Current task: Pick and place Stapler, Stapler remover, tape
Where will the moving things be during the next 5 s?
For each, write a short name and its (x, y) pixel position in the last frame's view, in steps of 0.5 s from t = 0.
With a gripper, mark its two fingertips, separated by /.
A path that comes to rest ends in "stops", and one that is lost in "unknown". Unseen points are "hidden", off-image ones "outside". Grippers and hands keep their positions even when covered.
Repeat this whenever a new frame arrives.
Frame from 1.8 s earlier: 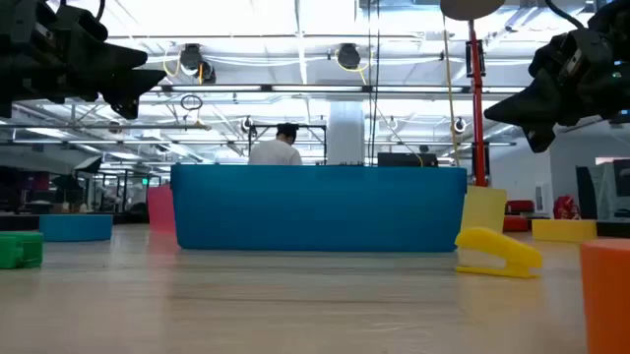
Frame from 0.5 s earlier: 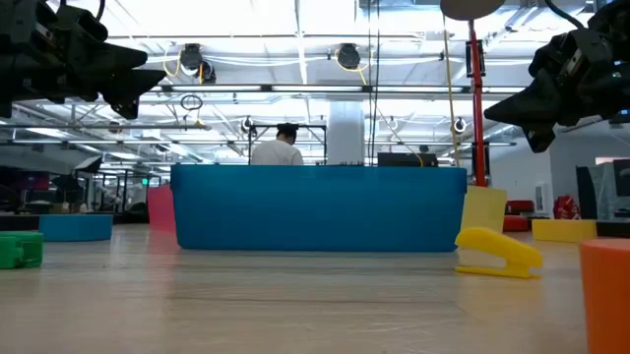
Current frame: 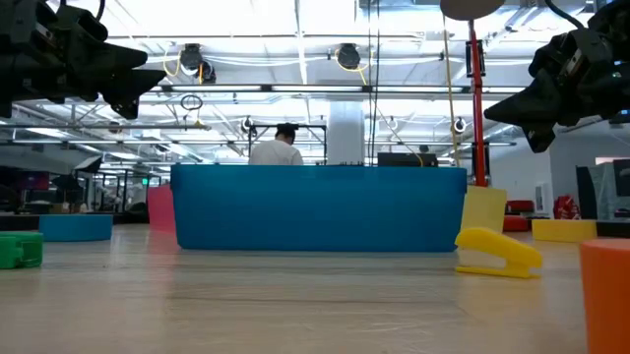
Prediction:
robot's left gripper: (165, 73)/(149, 57) (165, 74)/(149, 57) (165, 68)/(149, 52) (162, 35)/(146, 11) (165, 48)/(157, 19) (95, 21)/outside (142, 8)/outside (69, 15)/outside outside outside outside

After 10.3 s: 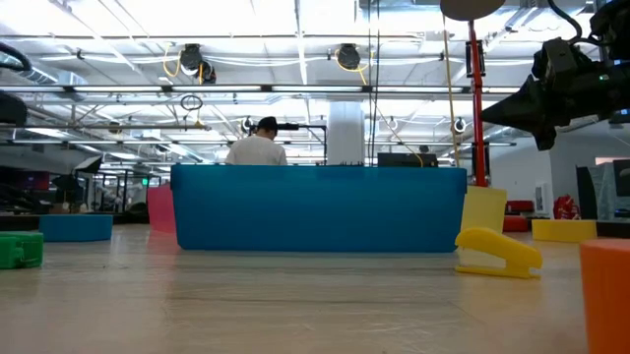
white and green stapler: hidden hidden (69, 83) (193, 45) (245, 37) (263, 60) (277, 59) (285, 60) (292, 60) (299, 61) (300, 61)
robot's left gripper: outside outside (48, 84)/(63, 76) (187, 51)/(195, 42) (231, 40)/(236, 35) (250, 54)/(250, 61) (268, 42)/(267, 52) (282, 38)/(280, 48) (289, 42)/(287, 52) (292, 38)/(290, 48) (293, 39)/(292, 49)
robot's right gripper: (479, 118)/(479, 118) (477, 77)/(477, 77) (468, 46)/(467, 47) (419, 21)/(413, 46) (363, 7)/(359, 46) (328, 23)/(332, 54) (315, 36)/(321, 63) (315, 41)/(321, 64) (310, 41)/(317, 65) (302, 57)/(309, 78) (301, 58)/(306, 72)

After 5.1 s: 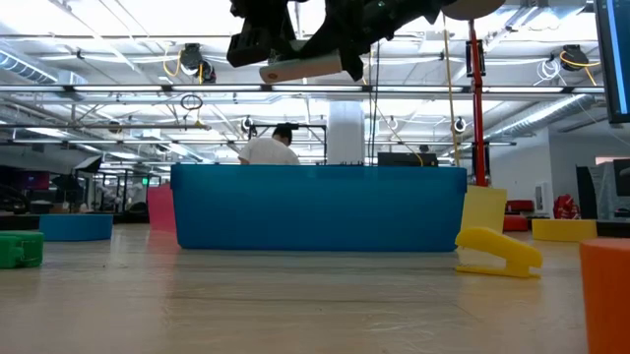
white and green stapler: (300, 61) (306, 70) (322, 89) (369, 135) (406, 169) hidden hidden hidden hidden hidden hidden
robot's left gripper: (293, 39)/(292, 49) (290, 36)/(290, 46) (267, 13)/(273, 43) (247, 6)/(265, 32) (221, 91)/(239, 93) (168, 97)/(193, 93) (156, 91)/(184, 84) (159, 89)/(187, 81) (157, 89)/(184, 79) (159, 88)/(185, 79) (172, 82)/(198, 76)
robot's right gripper: (302, 59)/(305, 70) (305, 64)/(308, 73) (317, 85)/(321, 92) (369, 138)/(375, 139) (390, 177)/(397, 177) (405, 197)/(412, 195) (411, 208)/(420, 206) (420, 216)/(429, 214) (418, 218)/(431, 215) (415, 139)/(425, 144) (547, 104)/(554, 122)

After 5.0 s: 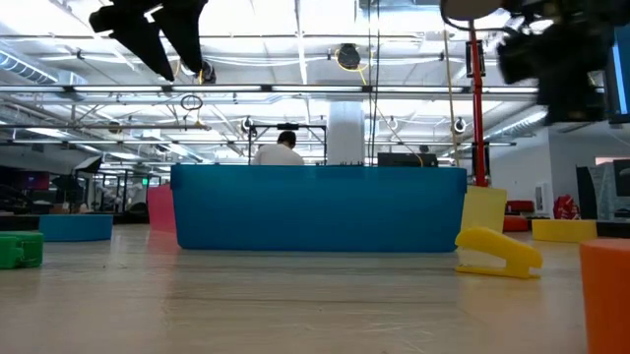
robot's right gripper: (547, 104)/(554, 122) outside outside outside outside outside outside outside outside outside outside

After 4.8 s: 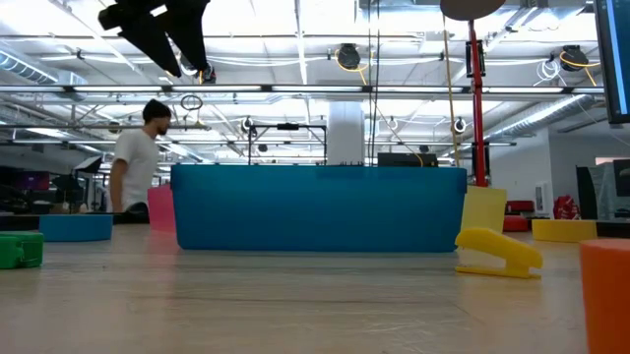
dark gray stapler: hidden hidden hidden (544, 58) (441, 90) (400, 113) (399, 146) hidden hidden hidden hidden
robot's left gripper: (180, 78)/(203, 74) (180, 77)/(202, 74) (182, 81)/(203, 82) (179, 78)/(199, 74) (172, 78)/(191, 63) (171, 85)/(192, 71) (172, 87)/(194, 75) (172, 87)/(194, 74) (172, 87)/(195, 73) (178, 84)/(201, 68) (178, 84)/(201, 67)
robot's right gripper: outside outside outside (522, 28)/(536, 58) (399, 74)/(406, 91) (392, 100)/(401, 110) (393, 150)/(403, 153) (397, 175)/(405, 176) (404, 194)/(411, 193) (403, 201)/(411, 201) (400, 201)/(409, 200)

